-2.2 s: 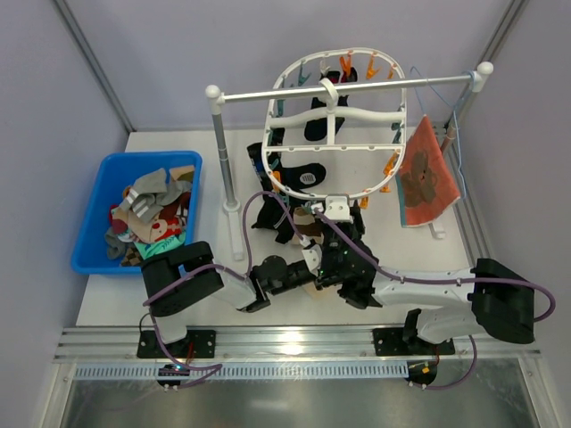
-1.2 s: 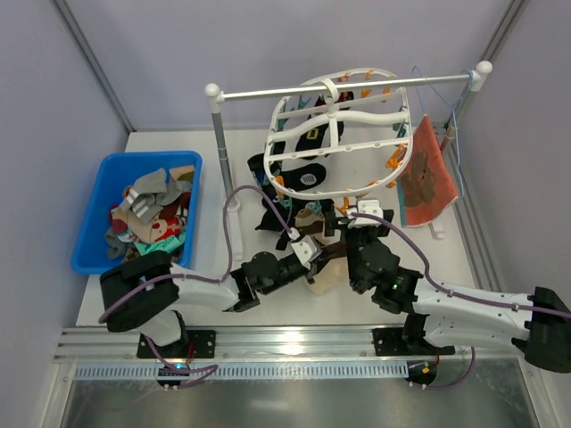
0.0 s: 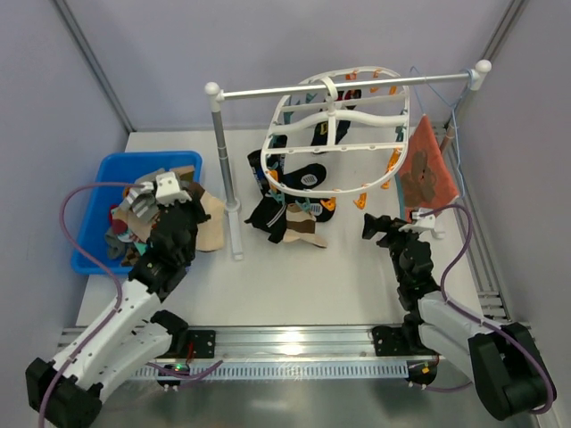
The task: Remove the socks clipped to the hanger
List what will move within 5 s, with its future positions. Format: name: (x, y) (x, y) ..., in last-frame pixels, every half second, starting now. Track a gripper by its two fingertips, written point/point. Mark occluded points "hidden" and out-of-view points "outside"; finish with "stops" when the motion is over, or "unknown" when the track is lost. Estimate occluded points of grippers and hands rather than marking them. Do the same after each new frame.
brown and beige striped sock: (204, 218) (184, 203) (167, 198) (169, 211) (172, 212) stops
robot's left gripper: (196, 191)/(196, 191) (149, 143)/(150, 143) (153, 187)/(154, 186) (137, 198)/(161, 174) (173, 214)/(201, 194) (240, 215)/(276, 217) (287, 231)/(322, 248) (281, 212)/(312, 228) (287, 219)/(316, 235) (306, 234)/(307, 235) (318, 242)/(318, 242)
robot's right gripper: (367, 214)/(395, 218) (366, 214)/(393, 218) (365, 213)/(392, 217) (365, 213)/(392, 217) (365, 213)/(391, 217) (365, 213)/(391, 217) (364, 215)/(390, 218) (363, 215)/(389, 218) (363, 215)/(389, 218) (361, 214)/(387, 216) (351, 215)/(377, 206)

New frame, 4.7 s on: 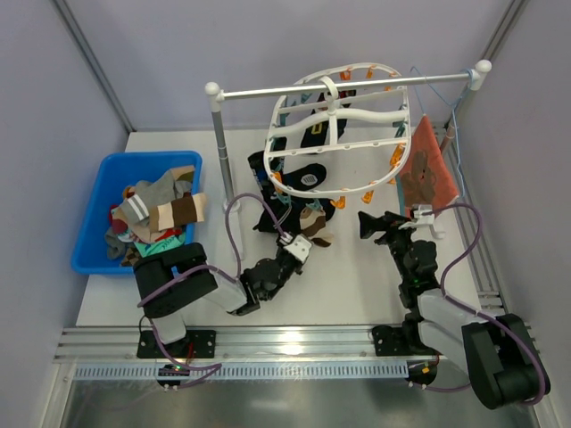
brown and beige striped sock: (314, 226) (314, 228) (310, 229) (304, 228) (305, 228) (302, 224) (297, 222) stops
black sock with white stripes: (274, 218) (274, 218) (273, 216) (271, 214) (270, 214) (268, 208) (265, 204) (263, 203) (262, 204) (266, 207) (268, 208)
robot's left gripper: (310, 238)/(310, 239) (314, 240)/(314, 240) (298, 234)/(298, 234) (291, 234)/(291, 234) stops
robot's right gripper: (361, 212)/(386, 211) (359, 226)/(385, 210) (315, 248)/(336, 223) (293, 232)/(323, 210) (292, 216)/(326, 197) (285, 205)/(318, 186) (275, 209)/(305, 188) (266, 227)/(297, 204) (251, 249)/(283, 223) (259, 229)/(290, 204) (266, 230)/(296, 204)

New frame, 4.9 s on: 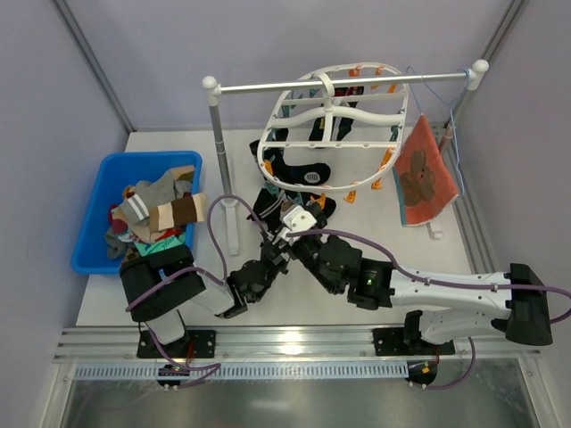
brown and beige striped sock: (295, 226) (298, 226) (297, 226) (294, 225) (294, 225) (294, 223) (296, 224) (299, 239) (290, 246) (251, 238) (205, 223)
black sock with white stripes: (268, 208) (267, 208) (265, 207) (263, 206) (264, 206) (267, 205) (268, 205) (269, 205) (276, 214) stops
robot's left gripper: (291, 237)/(292, 237) (291, 237)/(292, 237) (291, 237)/(292, 238) (291, 237)/(292, 238) (291, 237)/(292, 238) (292, 237)/(292, 238) (292, 237)/(292, 238) (292, 238)/(292, 238) (284, 233)/(284, 234) (241, 232)/(242, 232) (196, 205)/(196, 205)
robot's right gripper: (264, 230)/(294, 204) (280, 215)/(313, 192) (273, 223)/(305, 198) (262, 239)/(292, 211) (269, 215)/(302, 192) (270, 207)/(303, 186) (281, 195)/(298, 184) (285, 185)/(290, 182) (293, 212)/(322, 194) (343, 207)/(378, 199) (353, 206)/(384, 202)

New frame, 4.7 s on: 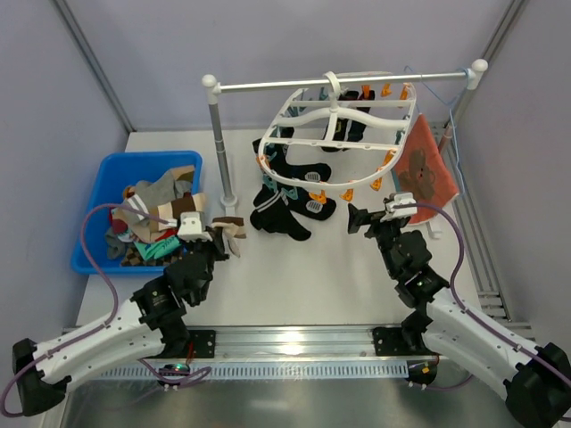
brown and beige striped sock: (228, 233) (184, 214) (140, 196) (156, 206) stops
robot's left gripper: (220, 225)/(220, 225) (158, 184)/(158, 183) (128, 198)/(128, 197) (129, 212)/(145, 183) (121, 208)/(136, 181) (193, 180)/(223, 168) (221, 202)/(252, 203) (246, 210)/(273, 224) (268, 215)/(293, 230) (284, 220)/(301, 230) (275, 212)/(296, 223)
robot's right gripper: (350, 204)/(384, 199) (353, 207)/(383, 203) (350, 208)/(379, 203) (349, 208)/(379, 203) (349, 209)/(378, 203) (348, 209)/(377, 204) (350, 209)/(379, 204) (350, 209)/(379, 204) (349, 209)/(379, 205) (348, 210)/(377, 206) (346, 212)/(374, 207)

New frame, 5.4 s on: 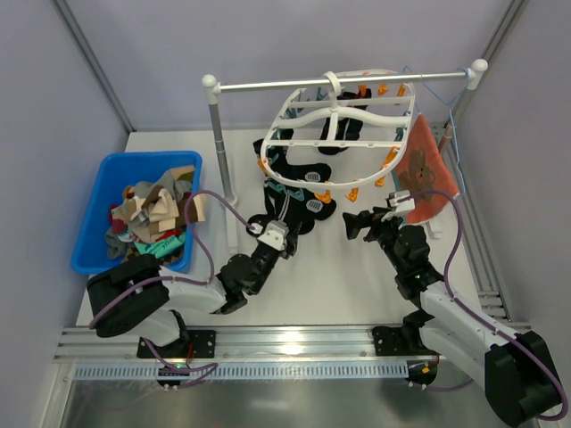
black sock with white stripes: (289, 213) (293, 213) (304, 220) (307, 223) (309, 225) (309, 226) (310, 225) (312, 225) (314, 230) (315, 233) (317, 244)
white round clip hanger: (338, 129) (338, 129) (341, 127) (342, 126) (343, 126) (340, 127) (339, 128) (340, 128) (344, 126) (353, 129) (353, 133)
robot's left gripper: (283, 212)/(300, 221) (292, 209)/(293, 209) (306, 221)/(306, 221) (313, 227)/(313, 227) (314, 229)/(317, 232) (269, 211)/(300, 222) (277, 198)/(310, 204) (275, 185)/(308, 186) (278, 183)/(307, 183) (294, 179)/(294, 179) (281, 180)/(304, 180)
robot's right gripper: (345, 214)/(373, 208) (336, 218)/(363, 209) (315, 238)/(339, 218) (302, 248)/(324, 227) (308, 232)/(310, 230) (310, 229)/(311, 228) (311, 228)/(312, 228) (313, 228)/(314, 228) (315, 232)/(316, 231) stops

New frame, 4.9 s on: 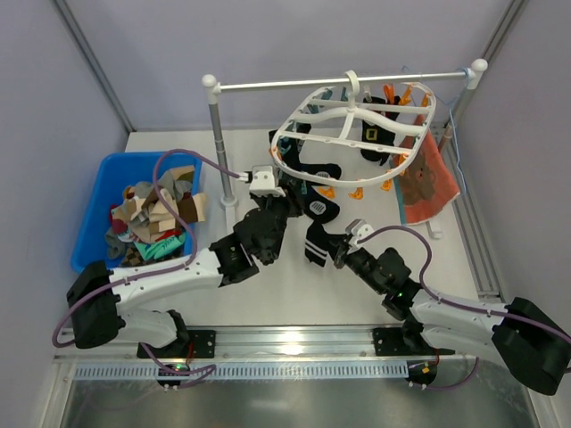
black sock with white stripes: (319, 243) (310, 248) (301, 253) (300, 262) (295, 267) (282, 261) (229, 212) (176, 164) (154, 185) (135, 209) (129, 221)
robot's left gripper: (286, 179)/(299, 179) (266, 195)/(303, 198) (250, 228)/(282, 238) (274, 246)/(298, 271) (288, 260)/(296, 272) (286, 258)/(287, 259) (216, 220)/(216, 220) (171, 173)/(171, 173) (139, 191)/(140, 190) (125, 218)/(140, 187) (128, 210)/(145, 179)
robot's right gripper: (319, 234)/(320, 233) (315, 239)/(316, 238) (298, 245)/(298, 244) (293, 254)/(293, 253) (289, 272)/(289, 270) (294, 271)/(296, 265) (296, 271)/(313, 241) (303, 270)/(320, 240) stops

